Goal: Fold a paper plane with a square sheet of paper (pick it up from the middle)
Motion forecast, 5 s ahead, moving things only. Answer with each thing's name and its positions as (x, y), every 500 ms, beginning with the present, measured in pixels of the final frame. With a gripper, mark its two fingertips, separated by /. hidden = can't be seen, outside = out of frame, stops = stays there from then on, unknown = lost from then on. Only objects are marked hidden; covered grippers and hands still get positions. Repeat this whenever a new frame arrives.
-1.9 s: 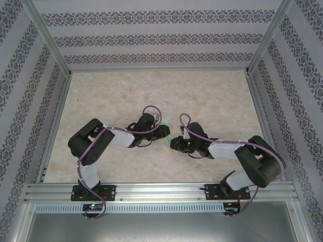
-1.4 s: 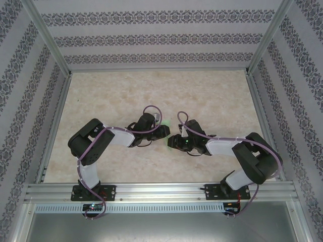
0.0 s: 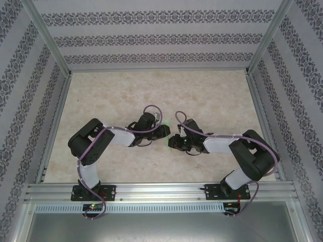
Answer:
robot's right gripper: (168, 145)/(171, 146) (172, 141)/(173, 141) (165, 142)/(165, 142) (166, 142)/(166, 142) (170, 144)/(170, 144) (171, 142)/(171, 142) (169, 145)/(169, 145) (170, 146)/(171, 146) (171, 147)/(171, 147) (175, 152)/(175, 152) (170, 143)/(171, 143)

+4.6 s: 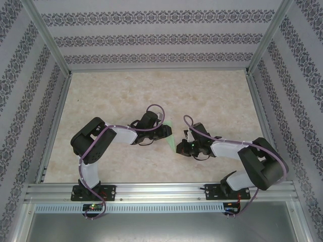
robot's left gripper: (167, 134)/(171, 133) (167, 134)/(171, 133) (167, 134)/(171, 133) (168, 134)/(172, 133) (168, 134)/(172, 133) (168, 134)/(172, 133) (167, 134)/(171, 132) (168, 134)/(172, 132) (167, 130)/(171, 129) (166, 127)/(171, 125) (168, 123)/(174, 122)
robot's right gripper: (176, 152)/(176, 152) (167, 145)/(168, 145) (170, 148)/(171, 148) (172, 148)/(173, 148) (176, 150)/(177, 151) (174, 141)/(175, 141) (169, 139)/(169, 139) (171, 144)/(171, 144) (171, 145)/(171, 145) stops

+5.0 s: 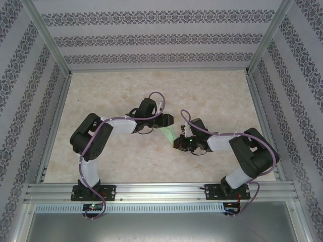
robot's left gripper: (168, 123)/(174, 122) (165, 129)/(169, 128) (165, 133)/(170, 131) (165, 129)/(170, 128) (161, 125)/(166, 125) (156, 121)/(161, 120) (167, 128)/(170, 128) (172, 140)/(174, 140) (171, 141)/(172, 141) (171, 138)/(173, 138) (170, 138)/(171, 138)

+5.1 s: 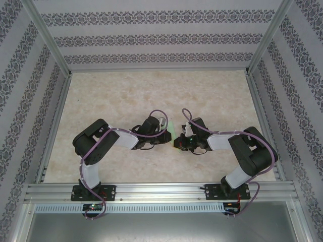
robot's left gripper: (170, 138)/(171, 138) (169, 137)/(170, 137) (167, 132)/(168, 132) (165, 129)/(166, 129) (163, 127)/(165, 126) (160, 124)/(162, 123) (154, 121)/(157, 121) (150, 123)/(156, 122) (156, 135)/(164, 132) (159, 134)/(166, 131) (159, 136)/(159, 136)
robot's right gripper: (173, 147)/(173, 147) (173, 147)/(173, 147) (173, 147)/(173, 147) (173, 147)/(173, 147) (173, 147)/(173, 147) (173, 147)/(173, 147) (173, 147)/(173, 147) (177, 131)/(179, 132) (179, 137)/(183, 138) (177, 138)/(182, 139) (173, 137)/(179, 138)

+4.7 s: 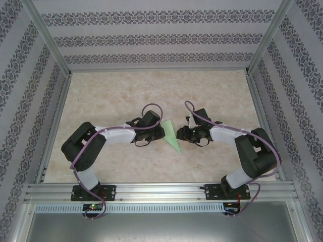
green folded paper: (169, 135) (166, 137) (166, 138) (166, 138) (166, 138) (166, 138) (166, 136) (167, 135) (167, 130) (168, 124) (168, 125)
robot's left gripper: (160, 135)/(163, 135) (157, 138)/(158, 138) (157, 139)/(157, 139) (157, 139)/(157, 139) (157, 139)/(157, 139) (157, 139)/(157, 139) (157, 139)/(157, 139) (155, 138)/(159, 136) (142, 133)/(148, 131) (133, 136)/(140, 133) (132, 137)/(139, 134)
robot's right gripper: (177, 137)/(181, 139) (170, 137)/(176, 138) (168, 137)/(174, 138) (167, 139)/(174, 140) (166, 143)/(172, 143) (168, 145)/(171, 144) (170, 144)/(171, 144) (170, 143)/(170, 143) (174, 129)/(174, 129) (168, 130)/(168, 130) (167, 131)/(169, 131)

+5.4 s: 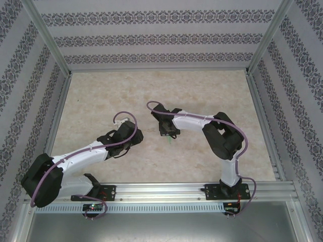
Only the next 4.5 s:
robot's left gripper: (132, 138)/(139, 135) (133, 137)/(140, 134) (130, 134)/(137, 131) (102, 123)/(121, 118) (83, 122)/(102, 116) (86, 122)/(105, 120) (96, 113)/(114, 114) (93, 112)/(111, 112) (98, 111)/(115, 112) (99, 110)/(116, 112)
robot's right gripper: (167, 133)/(169, 133) (165, 130)/(169, 130) (171, 111)/(181, 111) (222, 113)/(242, 119) (217, 117)/(236, 120) (213, 108)/(231, 109) (216, 105)/(233, 108) stops

